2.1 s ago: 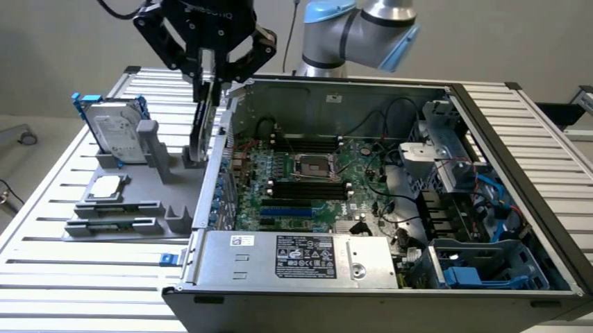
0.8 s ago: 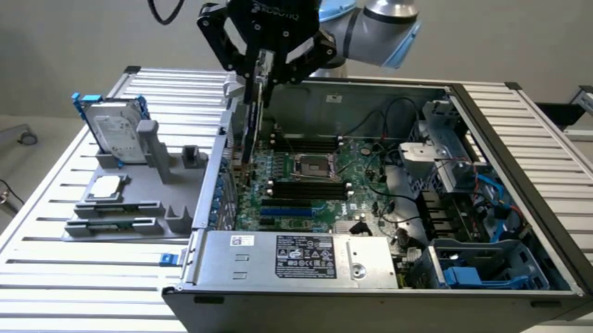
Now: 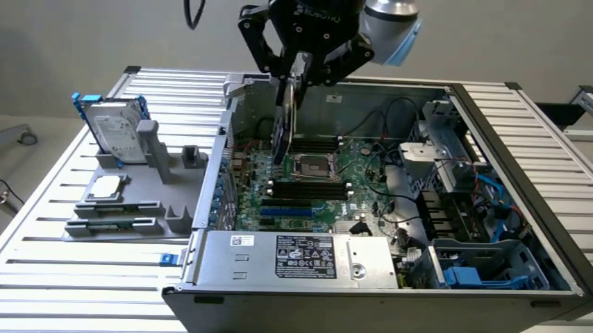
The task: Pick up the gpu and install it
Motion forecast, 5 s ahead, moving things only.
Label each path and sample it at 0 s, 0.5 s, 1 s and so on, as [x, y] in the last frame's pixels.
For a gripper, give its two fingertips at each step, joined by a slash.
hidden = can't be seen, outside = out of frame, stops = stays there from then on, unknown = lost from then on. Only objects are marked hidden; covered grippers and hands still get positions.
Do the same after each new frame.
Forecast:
graphics card: [285, 115] [305, 117] [322, 118] [338, 119] [337, 117] [335, 114] [334, 112] [327, 113] stops
gripper: [294, 102]/[281, 100] [313, 105]/[300, 102] [331, 110]/[318, 108] [344, 109]/[331, 107] [343, 104]/[331, 102] [343, 104]/[332, 102] [338, 106]/[327, 104] [330, 107]/[318, 106] stops

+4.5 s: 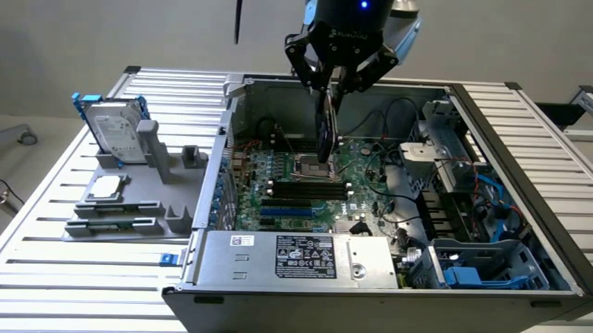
gripper: [330, 109]/[319, 108] [330, 109]/[319, 108] [331, 110]/[319, 109] [330, 110]/[319, 110] [330, 111]/[319, 112] [329, 112]/[318, 114] [329, 113]/[318, 115] [328, 114]/[318, 117] [327, 116]/[318, 119] stops

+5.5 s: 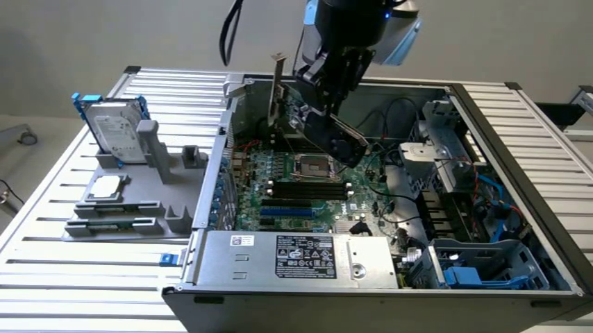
graphics card: [319, 124] [318, 125] [317, 127] [316, 129] [316, 131] [316, 133] [315, 133] [314, 131] [312, 130] [310, 131] [306, 135]
gripper: [326, 119]/[319, 124] [326, 121]/[320, 126] [326, 122]/[320, 128] [325, 123]/[321, 130] [326, 125]/[323, 131] [326, 127]/[324, 133] [327, 127]/[326, 134] [327, 123]/[326, 130] [323, 121]/[323, 128] [317, 124]/[316, 132] [310, 128]/[310, 136]

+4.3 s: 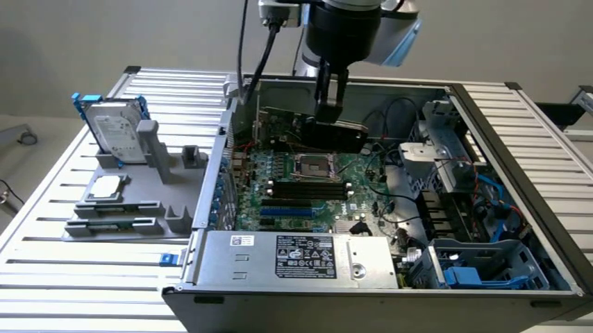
graphics card: [311, 130] [308, 133] [304, 137] [300, 141] [296, 144] [297, 147] [298, 150] [299, 154] [297, 157] [293, 160] [288, 163]
gripper: [320, 122]/[320, 130] [312, 126]/[312, 134] [309, 131]/[309, 139] [309, 135]/[309, 144] [306, 137]/[306, 146] [303, 139]/[304, 148] [303, 142]/[304, 151] [306, 147]/[306, 155] [306, 149]/[306, 157] [299, 152]/[299, 160] [297, 156]/[298, 164]

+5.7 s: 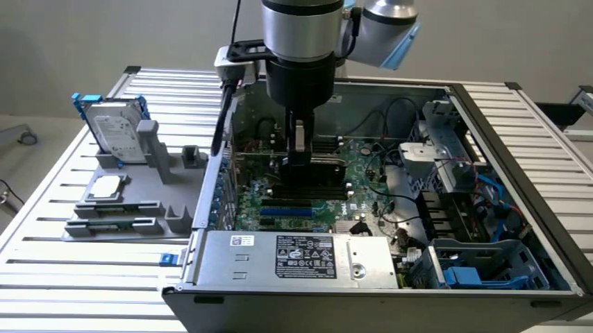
graphics card: [287, 168] [287, 173] [286, 177] [285, 180] [284, 181] [284, 182] [283, 183] [282, 185] [281, 188] stops
gripper: [297, 161]/[298, 169] [297, 166]/[298, 174] [297, 169]/[297, 178] [296, 172]/[296, 180] [296, 173]/[296, 181] [295, 174]/[296, 182] [295, 175]/[295, 184] [294, 178]/[294, 186] [294, 180]/[294, 189] stops

